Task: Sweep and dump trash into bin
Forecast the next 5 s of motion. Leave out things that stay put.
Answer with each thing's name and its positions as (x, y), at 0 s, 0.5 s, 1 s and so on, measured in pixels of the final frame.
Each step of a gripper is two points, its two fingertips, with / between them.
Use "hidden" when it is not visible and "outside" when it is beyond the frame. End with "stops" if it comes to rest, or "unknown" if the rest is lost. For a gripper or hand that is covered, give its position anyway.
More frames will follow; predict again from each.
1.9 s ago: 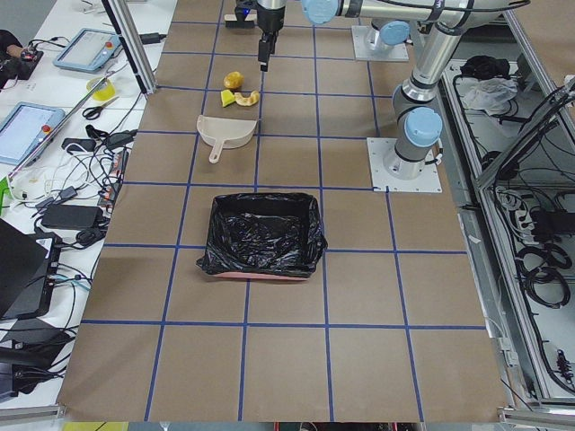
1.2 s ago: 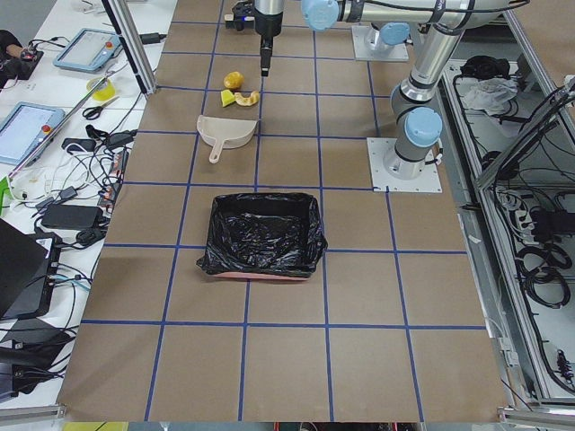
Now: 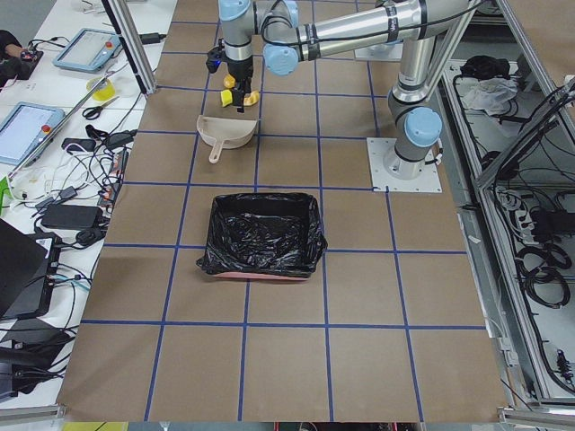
robot's left gripper: (245, 109)/(250, 91) (221, 125)/(232, 109) (209, 140)/(228, 128) (206, 146)/(229, 141) (209, 150)/(233, 149) (210, 152)/(231, 152) (210, 152)/(225, 153) (211, 153)/(224, 153) stops
robot's right gripper: outside outside outside outside (270, 7)/outside (270, 14)/(269, 5) (269, 19)/(268, 9) (268, 21)/(267, 11) (269, 21)/(267, 13) stops

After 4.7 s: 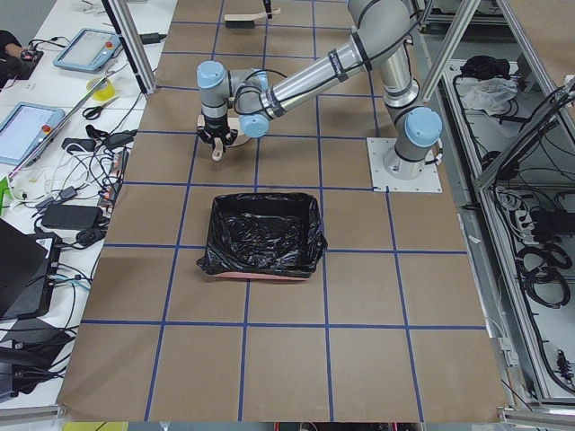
hand brush with black bristles: (247, 19) (244, 22) (241, 25) (239, 31) (243, 43) (247, 55) (250, 66) (252, 73) (253, 81) (249, 92) (247, 101)
robot's right gripper: (269, 21)/(268, 15) (270, 19)/(269, 16) (267, 19)/(267, 16) (262, 32)/(262, 29) (265, 49)/(266, 46) (272, 62)/(273, 59) (276, 69)/(278, 66) (279, 79)/(280, 75) (278, 86)/(279, 82) (273, 101)/(275, 97) (273, 109)/(274, 106)

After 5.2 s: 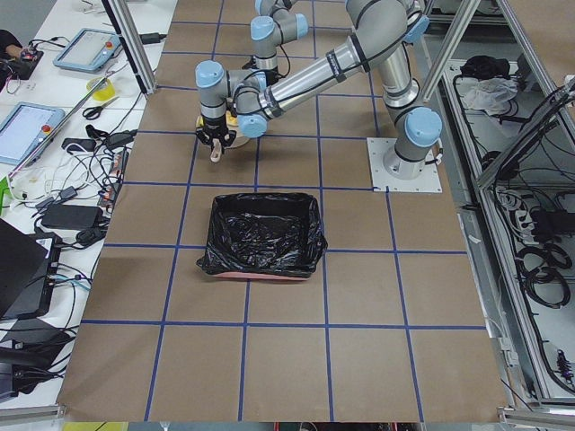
hand brush with black bristles: (246, 104) (246, 98) (245, 92) (241, 84) (228, 74) (219, 71) (215, 80) (214, 86) (216, 90) (219, 97) (224, 105)
robot's right gripper: (272, 115)/(273, 111) (271, 123)/(272, 120) (273, 117)/(275, 113) (267, 99)/(269, 95) (255, 75)/(256, 71) (248, 76)/(248, 72) (242, 83)/(242, 79) (241, 87)/(241, 83) (243, 90)/(242, 86) (247, 97)/(247, 93) (253, 104)/(252, 100)

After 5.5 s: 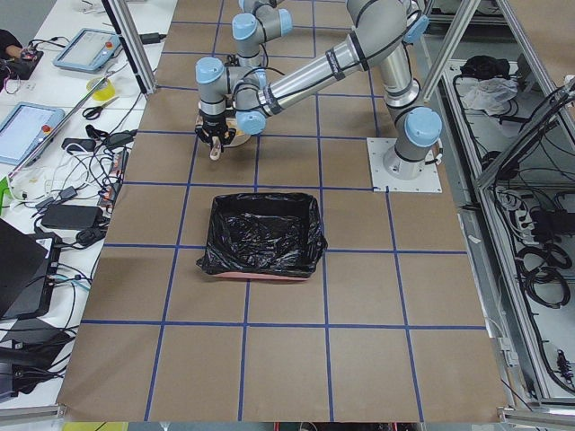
beige dustpan: (225, 131) (225, 131) (227, 126) (229, 120) (237, 129) (250, 156) (263, 183) (278, 199) (293, 214) (297, 214) (300, 214)
hand brush with black bristles: (228, 109) (227, 78) (232, 50) (236, 23) (239, 9) (241, 12) (242, 14) (242, 16) (243, 18) stops
yellow-brown potato: (209, 127) (209, 127) hidden hidden hidden hidden (240, 181) (252, 200) (264, 219) (261, 218) (253, 224)
yellow-green sponge: (221, 128) (221, 128) hidden hidden hidden hidden (252, 197) (268, 211) (283, 224) (273, 216) (271, 219)
croissant: (234, 124) (234, 124) (235, 120) (236, 115) (244, 124) (262, 151) (280, 178) hidden hidden (272, 221) (274, 230)
robot's left gripper: (213, 150)/(222, 151) (213, 150)/(222, 151) (213, 146)/(221, 147) (220, 141)/(229, 140) (227, 145)/(237, 144) (248, 183)/(258, 180) (275, 218)/(286, 212) (295, 234)/(306, 228) (307, 241)/(318, 234) (299, 233)/(311, 225) (297, 231)/(309, 224)
robot's right gripper: (257, 108)/(257, 104) (253, 80)/(253, 76) (253, 29)/(253, 25) (264, 10)/(265, 6) (268, 6)/(268, 3) (269, 6)/(269, 3) (267, 12)/(267, 9) (264, 15)/(265, 12) stops

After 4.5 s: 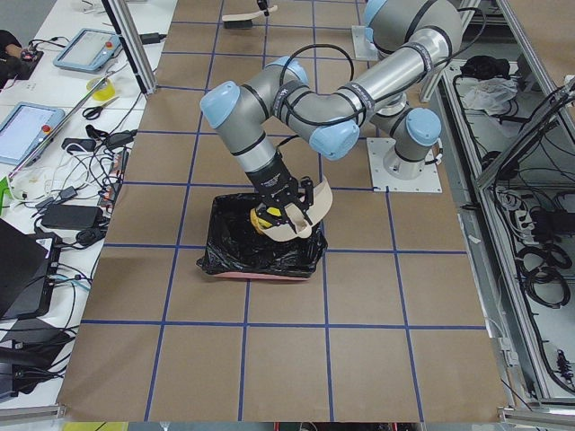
beige dustpan: (297, 214) (300, 214) (301, 213) (283, 199) (267, 185) (250, 171) (237, 156) (225, 141) (213, 126) (217, 127) (221, 129)
yellow-brown potato: (261, 218) (253, 225) (246, 231) stops
croissant: (272, 221) (274, 231) (276, 240) stops
robot's left gripper: (299, 232)/(311, 225) (297, 231)/(309, 224) (297, 227)/(309, 219) (269, 198)/(282, 192) (266, 195)/(279, 189) (244, 179)/(257, 176) (210, 163)/(221, 161) (199, 159)/(208, 159) (197, 146)/(206, 147) (204, 150)/(213, 150) (213, 148)/(221, 149)
robot's right gripper: (267, 18)/(267, 15) (267, 18)/(267, 15) (266, 18)/(267, 13) (263, 2)/outside outside outside stops

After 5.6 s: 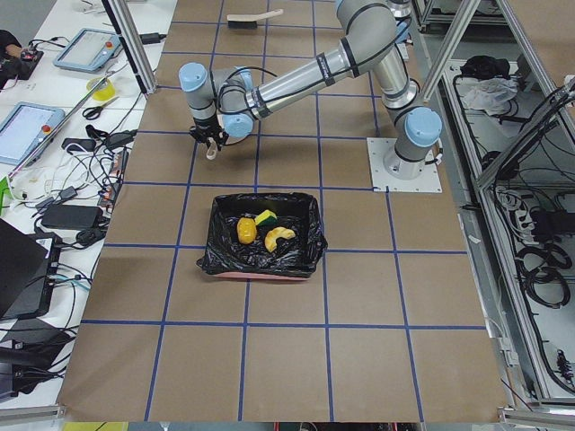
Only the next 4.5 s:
robot's left gripper: (211, 149)/(220, 149) (210, 149)/(219, 150) (200, 146)/(223, 147) (210, 129)/(236, 125) (245, 115)/(267, 103) (269, 109)/(280, 91) (267, 90)/(270, 72) (266, 77)/(267, 60) (264, 75)/(265, 57) (260, 74)/(262, 56)

